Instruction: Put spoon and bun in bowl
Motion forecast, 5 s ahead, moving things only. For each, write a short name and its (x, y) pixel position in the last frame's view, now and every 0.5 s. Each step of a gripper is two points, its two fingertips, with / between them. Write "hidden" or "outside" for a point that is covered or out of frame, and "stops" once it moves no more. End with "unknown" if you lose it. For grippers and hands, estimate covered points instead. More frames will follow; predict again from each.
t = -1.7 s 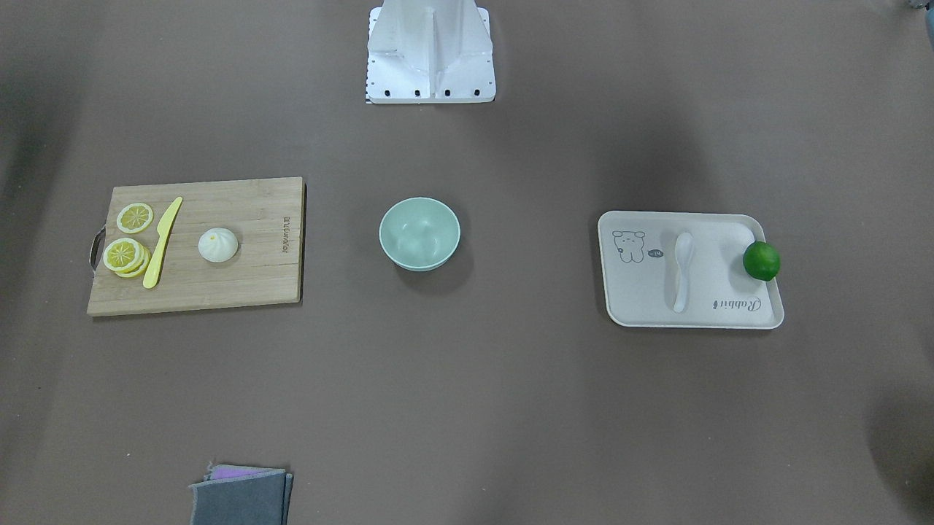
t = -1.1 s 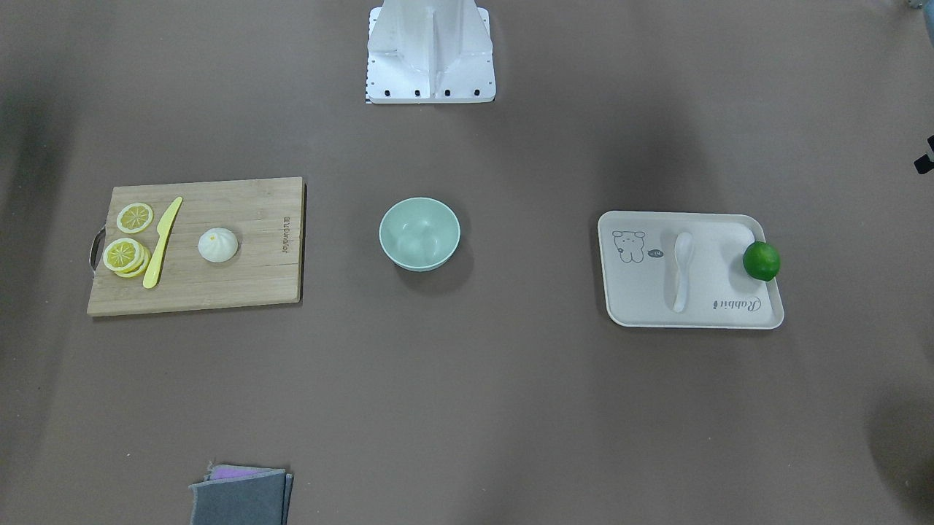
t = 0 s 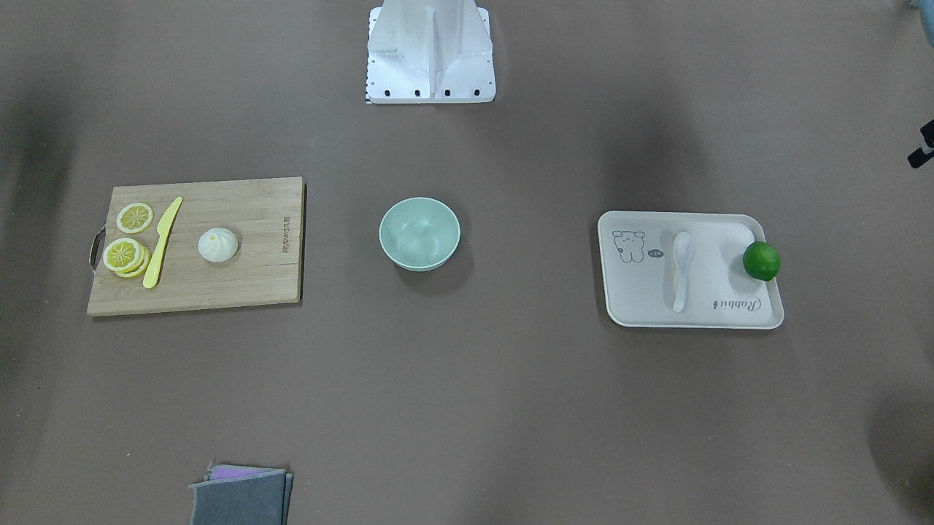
white spoon: (682, 268) (682, 268) (682, 268) (682, 268) (682, 268) (682, 268) hidden hidden hidden hidden (476, 238)
robot's left gripper: outside/(913, 164) outside/(897, 165) (880, 214)/(828, 198) (776, 266)/(726, 248) (724, 288)/(679, 271) (703, 284)/(667, 270) (689, 281)/(665, 272) (669, 280)/(660, 277) (598, 269)/(589, 266) (509, 245)/(499, 242) (475, 237)/(466, 235)
robot's right gripper: outside outside outside (55, 213)/outside (154, 221)/(96, 239) (200, 223)/(144, 242) (206, 222)/(151, 241) (215, 224)/(161, 243) (238, 234)/(185, 253) (241, 242)/(193, 258) (232, 245)/(202, 254)

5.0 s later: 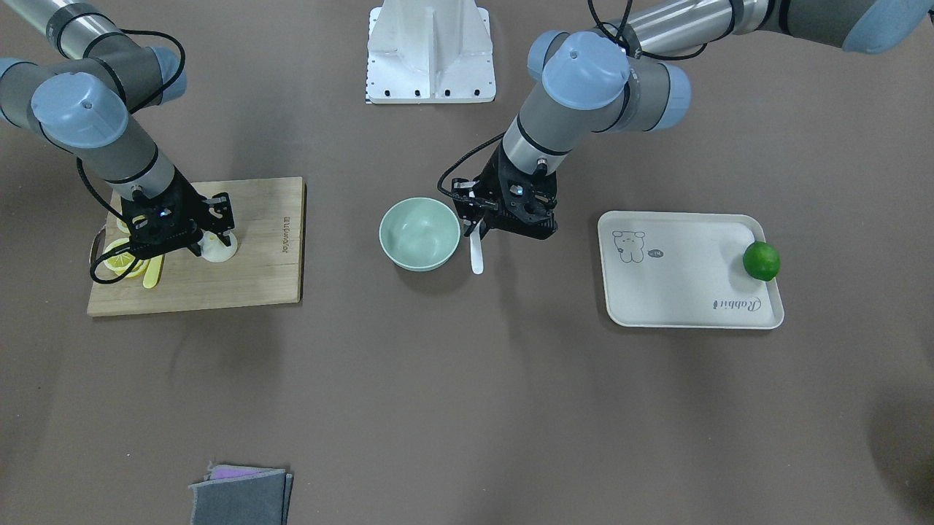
white spoon: (476, 238) (458, 242) (441, 246) (426, 249) stops
white steamed bun: (217, 245) (245, 242) (273, 239) (306, 235) (374, 228) (399, 235) (407, 246) stops
robot's left gripper: (475, 237)/(466, 235) (452, 245)/(442, 243) (434, 253)/(424, 251) (466, 236)/(422, 224) (592, 202)/(543, 186) (659, 186)/(611, 169) (677, 186)/(629, 173) (769, 190)/(719, 180) (866, 177)/(818, 165) (909, 177)/(863, 170) (918, 183)/(872, 178)
robot's right gripper: (232, 245)/(202, 254) (227, 241)/(223, 243) (270, 240)/(265, 241) (323, 243)/(319, 244) (387, 238)/(383, 239) (421, 225)/(408, 228) (409, 213)/(363, 223) (253, 234)/(196, 246) (21, 249)/outside outside outside

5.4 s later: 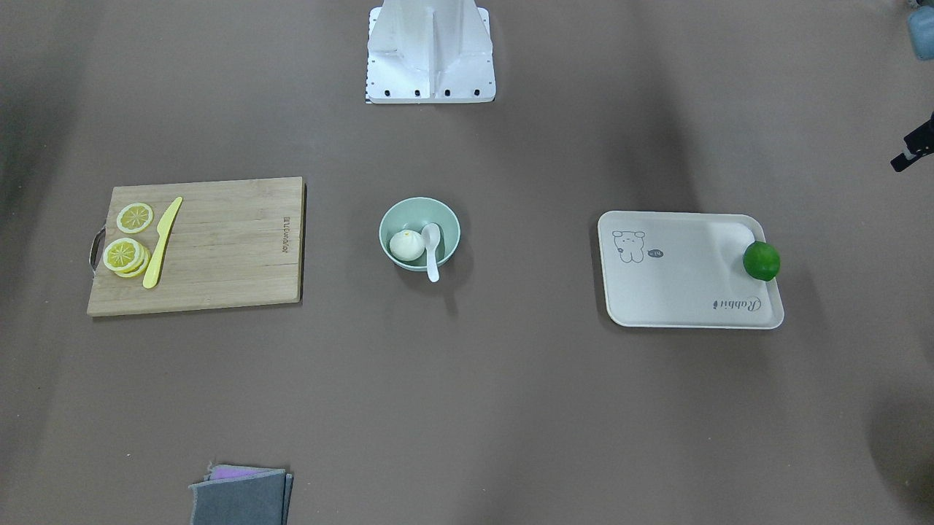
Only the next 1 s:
robot's left gripper: outside/(895, 169) outside/(923, 148) outside

